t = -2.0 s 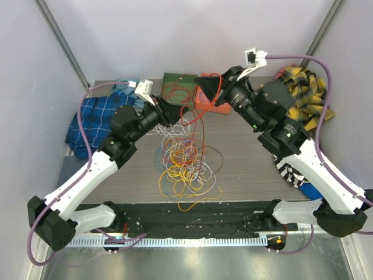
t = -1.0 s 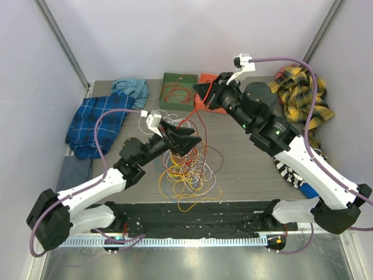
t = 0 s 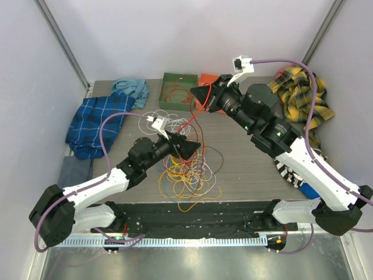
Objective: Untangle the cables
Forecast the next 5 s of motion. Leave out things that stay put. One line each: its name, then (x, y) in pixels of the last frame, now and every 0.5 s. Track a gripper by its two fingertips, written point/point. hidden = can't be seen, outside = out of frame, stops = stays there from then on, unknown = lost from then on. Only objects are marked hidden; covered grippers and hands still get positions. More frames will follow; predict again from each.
thick red cable: (192, 132) (192, 132) (192, 132) (192, 132) (191, 132) (184, 128) (176, 88) (169, 68) (167, 65) (169, 68) (174, 77)
robot's left gripper: (186, 137)/(200, 143) (190, 143)/(202, 150) (191, 143)/(200, 152) (193, 142)/(204, 150) (205, 145)/(209, 149) (204, 127)/(204, 127) (184, 45)/(185, 45) (176, 17)/(177, 17) (170, 5)/(170, 5) (183, 19)/(183, 19) (178, 37)/(178, 37)
robot's right gripper: (193, 89)/(193, 89) (193, 89)/(193, 89) (192, 90)/(192, 90) (192, 90)/(192, 90) (189, 91)/(190, 91) (188, 97)/(204, 95) (222, 113)/(237, 112) (208, 138)/(224, 137) (191, 147)/(206, 144) (178, 141)/(195, 136) (188, 121)/(188, 121)

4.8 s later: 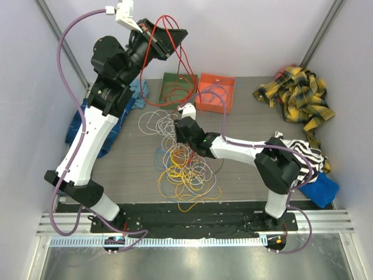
thick red cable: (172, 71) (176, 88) (181, 105) (184, 115) (186, 114) (184, 102) (178, 91) (176, 92) (176, 92) (178, 94) (179, 94)
robot's left gripper: (186, 30)/(186, 30) (157, 45)/(157, 45) (181, 86)/(181, 86) (190, 74)/(190, 74) (191, 93)/(192, 93) (178, 65)/(178, 65) (176, 72)/(176, 72) (169, 73)/(181, 66) (166, 71)/(179, 64) (165, 78)/(181, 76) (156, 76)/(174, 79)
robot's right gripper: (179, 132)/(187, 130) (203, 65)/(204, 65) (200, 89)/(200, 89) (196, 91)/(196, 91) (195, 96)/(195, 96) (198, 69)/(198, 69) (187, 77)/(187, 77) (179, 76)/(194, 79) (184, 72)/(200, 75) (191, 76)/(205, 80) (193, 82)/(207, 85)

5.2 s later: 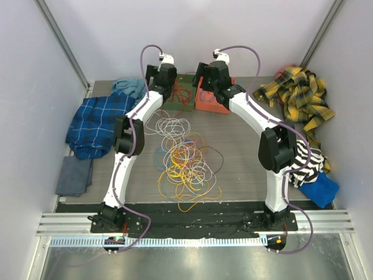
thick red cable: (179, 94) (179, 94) (178, 94) (177, 95) (175, 95) (174, 95) (174, 95) (174, 95) (173, 95) (170, 88) (168, 75)
robot's left gripper: (148, 79)/(165, 81) (153, 84)/(170, 88) (137, 92)/(153, 95) (130, 96)/(149, 95) (140, 108)/(158, 104) (141, 124)/(156, 113) (143, 127)/(155, 116) (141, 121)/(153, 109) (149, 103)/(149, 102) (147, 65)/(147, 64) (165, 40)/(166, 39)
robot's right gripper: (194, 80)/(208, 83) (194, 82)/(208, 85) (195, 80)/(209, 83) (194, 91)/(207, 94) (197, 92)/(210, 95) (197, 107)/(210, 111) (196, 110)/(209, 113) (196, 113)/(208, 117) (196, 115)/(208, 118) (196, 115)/(209, 118) (199, 110)/(212, 114)

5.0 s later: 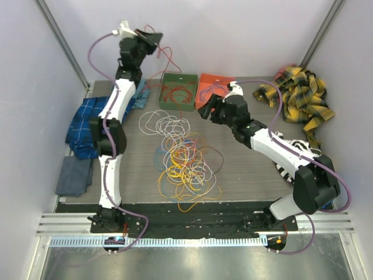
thick red cable: (168, 75) (181, 89) (178, 90) (177, 92) (177, 92) (177, 92) (177, 90) (181, 87) (183, 88) stops
robot's left gripper: (162, 35)/(163, 35) (174, 87)/(187, 78) (145, 77)/(161, 67) (149, 108)/(157, 95) (152, 102)/(156, 88) (153, 94)/(155, 88) (156, 84)/(156, 84) (177, 61)/(177, 61) (179, 74)/(180, 73) (165, 88)/(183, 87) (151, 82)/(170, 77)

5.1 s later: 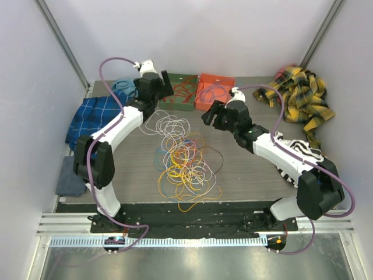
robot's left gripper: (152, 91)/(170, 86) (183, 89)/(200, 89) (153, 98)/(171, 94) (143, 97)/(158, 89) (154, 102)/(165, 95) (162, 103)/(172, 97) (160, 107)/(173, 100) (142, 84)/(159, 74) (147, 115)/(166, 107) (135, 138)/(155, 131) (138, 143)/(157, 136)
robot's right gripper: (203, 117)/(216, 120) (210, 109)/(223, 113) (233, 112)/(234, 113) (239, 109)/(239, 109) (236, 100)/(236, 100) (232, 94)/(232, 94) (233, 93)/(233, 93) (237, 77)/(242, 84) (199, 121)/(207, 123) (206, 142)/(215, 143) (203, 146)/(212, 147)

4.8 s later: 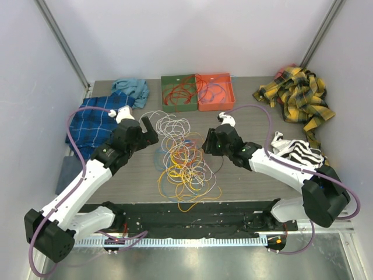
thin red cable: (190, 156) (190, 156) (189, 151) (187, 125) (232, 57) (211, 98) (203, 89) (190, 65) (187, 57) (186, 62) (186, 80)
robot's left gripper: (137, 141)/(156, 134) (138, 143)/(158, 136) (139, 145)/(158, 138) (141, 144)/(160, 137) (150, 130)/(168, 124) (171, 119)/(185, 118) (141, 134)/(157, 127) (130, 157)/(148, 149) (133, 164)/(151, 156) (136, 165)/(153, 157) (136, 167)/(152, 158)
robot's right gripper: (204, 146)/(212, 147) (193, 144)/(202, 145) (187, 141)/(189, 142) (189, 103)/(190, 103) (231, 45)/(231, 45) (222, 67)/(222, 67) (206, 57)/(206, 57) (193, 33)/(193, 33) (190, 15)/(190, 15) (188, 29)/(188, 29) (183, 39)/(183, 39)

